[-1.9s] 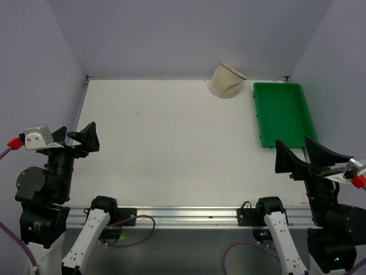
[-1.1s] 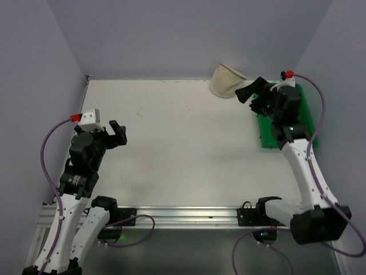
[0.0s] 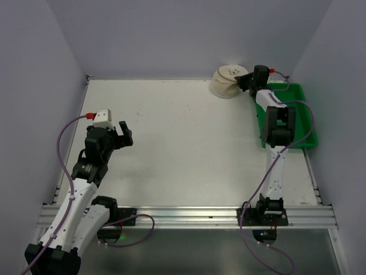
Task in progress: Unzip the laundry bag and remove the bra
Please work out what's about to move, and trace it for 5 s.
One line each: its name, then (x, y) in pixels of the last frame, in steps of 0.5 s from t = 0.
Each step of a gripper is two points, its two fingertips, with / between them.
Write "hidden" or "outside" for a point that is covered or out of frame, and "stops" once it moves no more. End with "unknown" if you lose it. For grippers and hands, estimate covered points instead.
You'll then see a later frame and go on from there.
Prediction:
round mesh laundry bag with zip lid: (228, 81) (195, 116) (176, 159) (176, 163) (175, 165) (175, 159) (174, 154) stops
robot's left gripper: (110, 134)/(130, 131) (115, 133)/(135, 131) (131, 134)/(149, 136) (152, 138)/(167, 141) (162, 144)/(171, 145) (156, 154)/(164, 154) (152, 158)/(164, 154) (155, 158)/(162, 151) (162, 155)/(162, 155) stops
robot's right gripper: (236, 77)/(236, 78) (210, 99)/(210, 99) (184, 147)/(187, 147) (199, 137)/(211, 134) (187, 184)/(198, 182) (183, 166)/(196, 165) (185, 152)/(198, 150) (187, 155)/(199, 150) (181, 166)/(191, 160) (177, 173)/(184, 169) (175, 171)/(181, 168)

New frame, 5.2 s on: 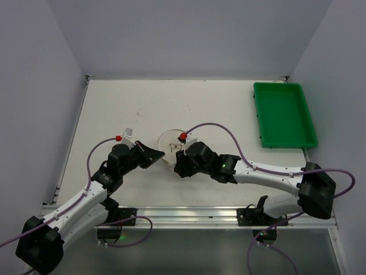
round mesh laundry bag with zip lid: (175, 151) (174, 150) (178, 146) (174, 151) (174, 151) (174, 150) (175, 147) stops
robot's left gripper: (164, 153)/(164, 153) (163, 152)/(163, 152) (163, 150)/(163, 150) (151, 130)/(165, 125) (152, 155)/(161, 149) (163, 145)/(164, 144) (161, 146)/(161, 146) (160, 141)/(160, 141) (153, 127)/(167, 121) (155, 150)/(163, 145) (163, 147)/(163, 147)
robot's right gripper: (174, 169)/(180, 167) (181, 165)/(181, 165) (200, 152)/(200, 152) (171, 164)/(171, 164) (165, 158)/(165, 158) (165, 158)/(165, 158) (197, 151)/(197, 151) (194, 149)/(194, 149) (165, 162)/(165, 162) (159, 153)/(159, 153) (172, 157)/(172, 157)

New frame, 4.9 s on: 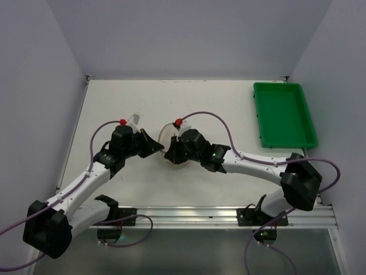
round mesh laundry bag with zip lid: (175, 146) (173, 144) (174, 138) (175, 138) (176, 138) (175, 139) (172, 142) (174, 143) (174, 143) (175, 143) (187, 149)
robot's left gripper: (163, 147)/(163, 147) (162, 151)/(162, 151) (156, 132)/(159, 131) (146, 134)/(160, 128) (163, 145)/(166, 144) (163, 144)/(163, 144) (156, 155)/(162, 152) (145, 138)/(157, 133) (156, 131)/(159, 130) (166, 124)/(166, 124) (201, 148)/(211, 152)
robot's right gripper: (166, 155)/(166, 155) (196, 144)/(196, 144) (187, 152)/(187, 152) (168, 154)/(168, 154) (165, 151)/(165, 151) (187, 153)/(187, 153) (191, 146)/(194, 145) (200, 146)/(214, 142) (206, 150)/(220, 146) (207, 150)/(221, 147) (227, 145)/(243, 140)

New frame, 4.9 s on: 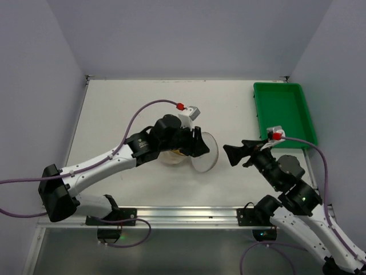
yellow bra: (173, 144) (173, 144) (173, 144) (172, 145) (171, 146) (171, 145) (175, 137) (237, 96) (274, 102) (276, 101) (272, 98)
robot's left gripper: (201, 146)/(209, 149) (163, 124)/(180, 124) (157, 139)/(162, 138) (160, 146)/(160, 146) (161, 147)/(161, 147) (160, 146)/(160, 146) (156, 146)/(156, 146) (155, 147)/(155, 147) (156, 151)/(156, 151) stops
robot's right gripper: (224, 145)/(241, 141) (206, 142)/(222, 137) (173, 145)/(188, 141) (170, 147)/(184, 143) (163, 149)/(177, 144) (168, 144)/(168, 144) (174, 133)/(174, 133) (237, 86)/(237, 86) (286, 84)/(286, 84) (284, 81)/(284, 81) (283, 82)/(290, 93)

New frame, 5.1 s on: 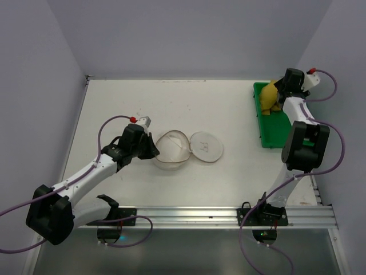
round mesh laundry bag with zip lid: (187, 150) (187, 150) (187, 150) (187, 150) (189, 156) (190, 162) (184, 163) (192, 157) (197, 164) (193, 162) (193, 162)
white bra: (172, 149) (172, 149) (172, 149) (172, 149) (173, 155) (174, 159) (174, 148) (172, 112) (254, 91) (297, 109) (285, 119)
robot's left gripper: (159, 152)/(159, 152) (159, 151)/(159, 151) (158, 150)/(158, 150) (157, 154)/(157, 154) (156, 155)/(156, 155) (155, 156)/(155, 156) (159, 154)/(159, 154) (170, 161)/(170, 161) (163, 157)/(163, 157) (158, 154)/(158, 154) (157, 153)/(157, 153)
robot's right gripper: (283, 84)/(290, 96) (258, 85)/(272, 96) (190, 131)/(203, 129) (158, 146)/(172, 140) (165, 157)/(178, 148) (175, 161)/(175, 161) (175, 143)/(175, 143) (178, 109)/(178, 109) (251, 84)/(251, 84) (294, 96)/(295, 96) (288, 105)/(288, 105)

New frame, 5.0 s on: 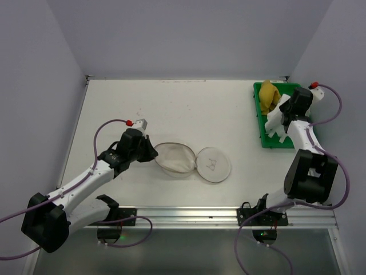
round mesh laundry bag with zip lid: (193, 162) (193, 162) (193, 161) (194, 161) (190, 156) (191, 157) (192, 157) (190, 156) (189, 149) (187, 148) (181, 150)
robot's left gripper: (157, 153)/(157, 153) (157, 154)/(157, 154) (158, 154)/(158, 154) (162, 152)/(162, 152) (157, 159)/(157, 159) (159, 164)/(159, 164) (159, 164)/(160, 163) (157, 159)/(157, 159) (156, 161)/(156, 161) (165, 160)/(165, 160) (167, 161)/(167, 161)
robot's right gripper: (288, 105)/(288, 105) (280, 101)/(290, 111) (259, 107)/(272, 117) (201, 161)/(214, 163) (194, 147)/(207, 150) (218, 141)/(232, 145) (224, 154)/(230, 156) (220, 154)/(224, 156) (225, 148)/(225, 148) (218, 138)/(218, 138) (172, 141)/(172, 141)

